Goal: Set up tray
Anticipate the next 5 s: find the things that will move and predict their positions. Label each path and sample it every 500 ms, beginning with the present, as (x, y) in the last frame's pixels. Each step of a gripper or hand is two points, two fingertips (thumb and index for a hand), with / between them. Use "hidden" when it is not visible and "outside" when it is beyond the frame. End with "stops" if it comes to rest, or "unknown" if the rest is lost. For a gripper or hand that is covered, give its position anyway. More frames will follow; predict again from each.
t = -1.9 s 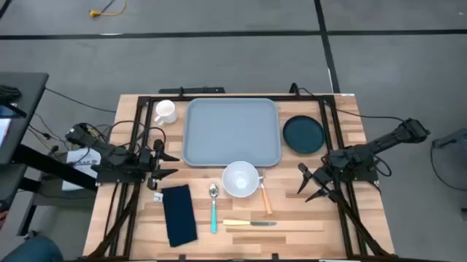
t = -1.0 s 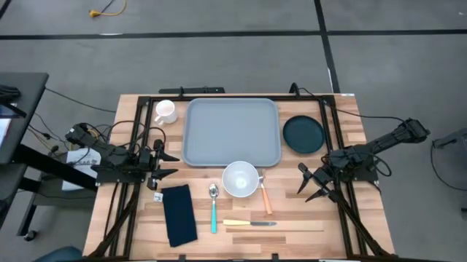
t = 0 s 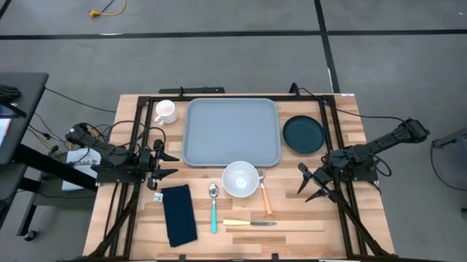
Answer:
robot's left gripper: (180, 162)/(179, 170) (180, 162)/(179, 170) (180, 162)/(179, 170) (180, 162)/(179, 170) (180, 162)/(179, 170) (180, 162)/(179, 170) (176, 153)/(174, 161) (152, 120)/(152, 126) (155, 118)/(157, 122) (162, 123)/(165, 129) (170, 135)/(172, 144)
robot's right gripper: (305, 202)/(298, 195) (305, 202)/(298, 195) (305, 202)/(298, 195) (305, 202)/(298, 195) (305, 202)/(298, 195) (305, 202)/(298, 195) (305, 202)/(298, 195) (305, 202)/(298, 195) (305, 202)/(298, 195) (305, 202)/(298, 195) (287, 163)/(286, 154)

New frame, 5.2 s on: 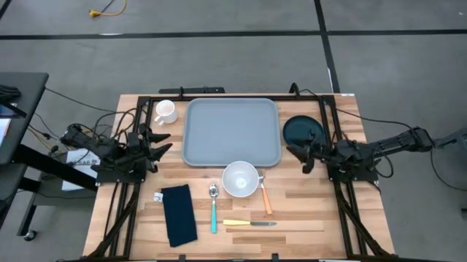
robot's left gripper: (171, 136)/(173, 144) (176, 140)/(178, 148) (162, 122)/(169, 126) (162, 123)/(168, 127) (159, 110)/(165, 113) (163, 99)/(170, 101) (173, 102)/(179, 105) (167, 110)/(174, 114) stops
robot's right gripper: (286, 147)/(287, 140) (286, 149)/(287, 142) (285, 151)/(285, 144) (285, 152)/(285, 145) (284, 152)/(285, 145) (284, 152)/(285, 145) (284, 153)/(285, 146) stops

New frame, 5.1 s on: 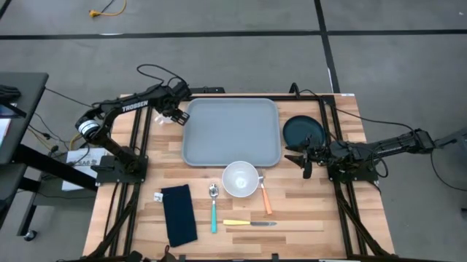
white mug: (166, 111) (166, 111) (166, 111) (165, 110) (164, 109) (178, 106) (191, 105) (197, 108) stops
hand on the left: outside outside outside outside outside outside outside (162, 261)/(154, 258) (168, 260)/(161, 253) (169, 258)/(162, 251) (170, 257)/(164, 251)
robot's left gripper: (168, 112)/(174, 116) (168, 112)/(175, 116) (170, 114)/(176, 118) (168, 112)/(172, 115) (170, 113)/(170, 114) (178, 107)/(178, 107) (195, 117)/(195, 117) (194, 115)/(194, 115) (197, 118)/(197, 118) (195, 115)/(195, 115) (196, 114)/(195, 115)

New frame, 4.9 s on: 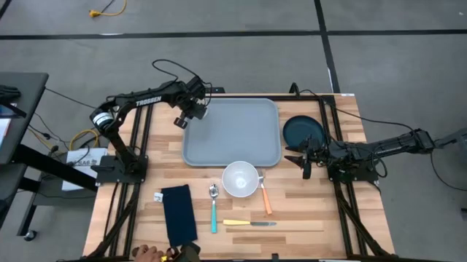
hand on the left: (169, 258)/(163, 252) (171, 257)/(171, 247) (171, 256)/(171, 245) (172, 255)/(171, 243) (172, 254)/(170, 242) (172, 255)/(168, 243) (170, 259)/(167, 249) outside outside outside outside
robot's left gripper: (195, 114)/(195, 115) (196, 111)/(196, 112) (195, 109)/(195, 110) (195, 108)/(194, 110) (195, 106)/(193, 111) (192, 104)/(189, 110) (194, 98)/(191, 104) (199, 114)/(196, 119) (205, 143)/(204, 148) (209, 151)/(208, 156) (215, 126)/(216, 132)
robot's right gripper: (284, 157)/(285, 149) (284, 157)/(285, 149) (284, 157)/(285, 149) (284, 157)/(285, 149) (284, 157)/(285, 149) (284, 157)/(285, 149) (284, 157)/(285, 149) (284, 157)/(285, 149) (286, 153)/(287, 145) (290, 152)/(292, 145) (294, 144)/(297, 137)

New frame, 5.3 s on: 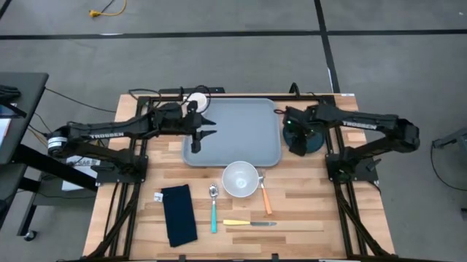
dark teal plate: (304, 134) (304, 134) (304, 134) (304, 134) (306, 133) (310, 130) (301, 120) (283, 117) (265, 125) (268, 126) (268, 119)
robot's left gripper: (216, 122)/(217, 129) (199, 124)/(200, 130) (187, 129)/(188, 135) (188, 129)/(188, 136) (188, 129)/(188, 135) (188, 129)/(188, 135) (188, 127)/(189, 133) (199, 118)/(199, 124) (218, 124)/(218, 131) (231, 112)/(232, 117) (237, 99)/(239, 101)
robot's right gripper: (296, 142)/(298, 135) (296, 146)/(299, 139) (294, 151)/(298, 144) (295, 154)/(299, 148) (298, 152)/(299, 150) (306, 148)/(307, 148) (310, 142)/(310, 142) (283, 135)/(283, 135) (277, 151)/(277, 151) (285, 147)/(285, 147) (282, 139)/(282, 139)

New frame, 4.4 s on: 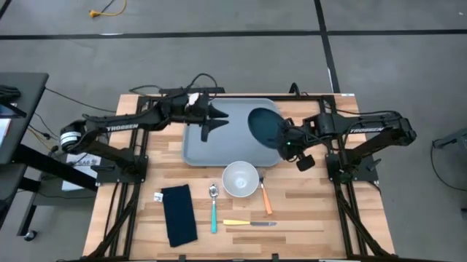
dark teal plate: (268, 128) (269, 119) (262, 116) (258, 115) (257, 116) (256, 117) (254, 122) (248, 121) (232, 121) (224, 120) (220, 124)
robot's left gripper: (229, 116)/(229, 121) (238, 100)/(239, 103) (236, 101)/(239, 103) (236, 103)/(239, 107) (236, 107)/(237, 108) (236, 108)/(236, 108) (235, 110)/(235, 110) (229, 108)/(229, 108) (213, 108)/(213, 108) (208, 102)/(208, 102) (204, 113)/(204, 113)
robot's right gripper: (285, 149)/(285, 148) (283, 140)/(283, 140) (275, 137)/(275, 137) (271, 135)/(271, 135) (269, 136)/(269, 136) (269, 137)/(268, 136) (267, 141)/(266, 137) (270, 144)/(266, 133) (281, 141)/(278, 129) (285, 144)/(282, 132) (288, 138)/(287, 126)

